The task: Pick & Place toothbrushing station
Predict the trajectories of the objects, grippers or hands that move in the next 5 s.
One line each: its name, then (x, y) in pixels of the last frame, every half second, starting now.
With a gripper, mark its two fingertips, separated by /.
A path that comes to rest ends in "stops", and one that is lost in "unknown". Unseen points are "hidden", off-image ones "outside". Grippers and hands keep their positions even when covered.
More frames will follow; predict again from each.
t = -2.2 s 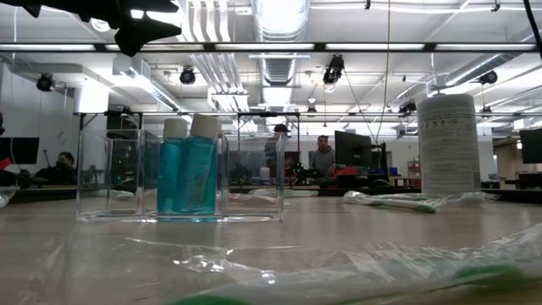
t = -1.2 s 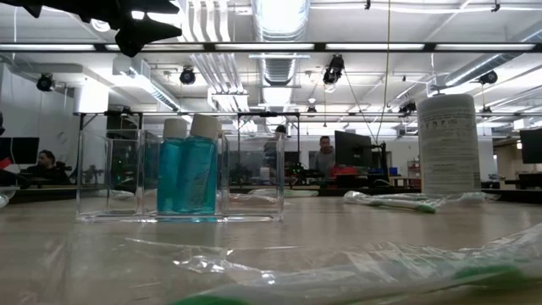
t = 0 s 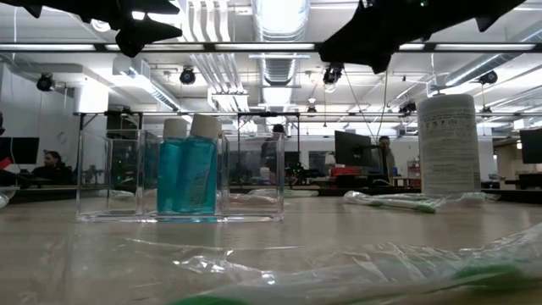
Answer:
robot's right gripper: (317, 52)/(320, 59) (337, 42)/(341, 50) (393, 14)/(390, 32) (457, 4)/(443, 29) outside outside outside outside outside outside outside

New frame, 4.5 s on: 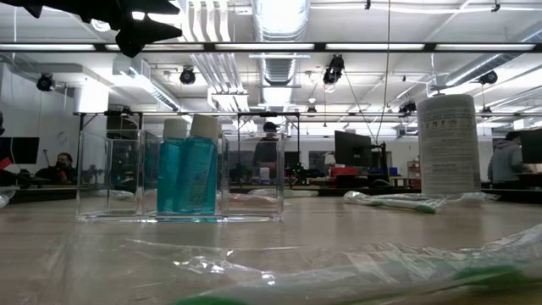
small blue mouthwash bottle: hidden hidden hidden hidden hidden hidden (524, 105) (430, 73) (380, 84) (330, 80) (263, 68)
robot's right gripper: outside outside outside outside outside outside outside/(532, 66) (447, 30)/(437, 43) (390, 44)/(382, 55) (345, 44)/(340, 53) (269, 17)/(266, 27)

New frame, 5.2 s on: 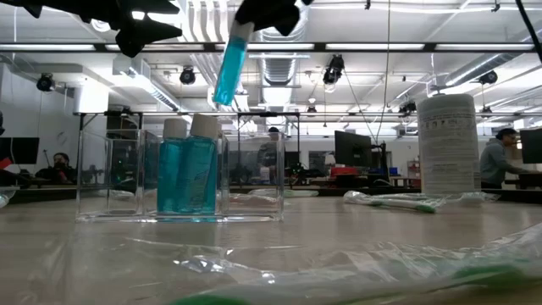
small blue mouthwash bottle: (232, 64) (201, 44) (189, 61) (162, 85) (179, 92) (194, 93) (188, 94) (192, 101) (202, 106) (185, 130) (169, 166)
robot's right gripper: (239, 20)/(238, 29) (206, 3)/(206, 16) (195, 8)/(195, 23) (190, 51)/(190, 63) (205, 45)/(205, 57) (220, 52)/(220, 63) (214, 57)/(213, 68) (232, 65)/(232, 76) (237, 76)/(236, 84) (225, 67)/(225, 77) (232, 66)/(231, 78)

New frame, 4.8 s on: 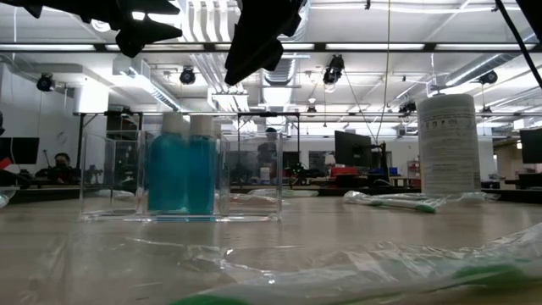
robot's right gripper: (231, 69)/(230, 82) (240, 37)/(241, 48) outside outside outside (351, 11)/(348, 22) (360, 44)/(364, 54) (350, 100)/(361, 106) (336, 146)/(349, 149) (325, 173)/(342, 177) (342, 193)/(359, 192)

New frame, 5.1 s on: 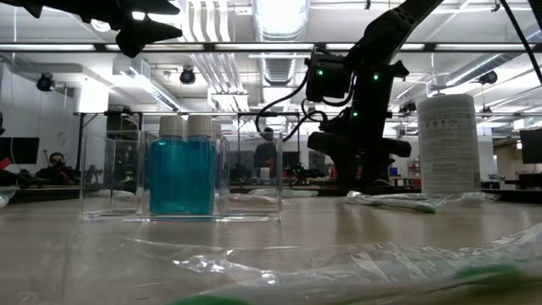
wrapped green and white toothbrush: (393, 202) (393, 202) (394, 202) (392, 201) (376, 176) (341, 123) (313, 79) (296, 51) (266, 58) (252, 78) (257, 105)
robot's right gripper: (343, 196)/(360, 195) (340, 198)/(356, 197) (347, 204)/(359, 204) (349, 203)/(353, 203) (326, 177)/(327, 177) (302, 92)/(303, 92) (282, 44)/(282, 45) outside outside (228, 7)/(229, 11) (236, 43)/(237, 46)

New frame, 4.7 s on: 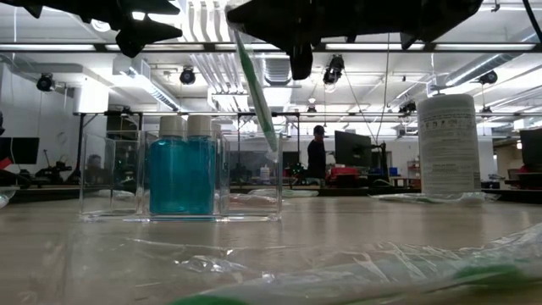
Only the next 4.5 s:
wrapped green and white toothbrush: (254, 86) (260, 117) (258, 128) (248, 138) (238, 148) stops
robot's right gripper: (229, 20)/(230, 24) (242, 56)/(243, 59) (243, 62)/(245, 68) (246, 76)/(250, 84) (247, 63)/(252, 75) (285, 11)/(288, 19) (338, 52)/(346, 62) (395, 74)/(404, 79) (441, 98)/(450, 102) (470, 143)/(480, 142)

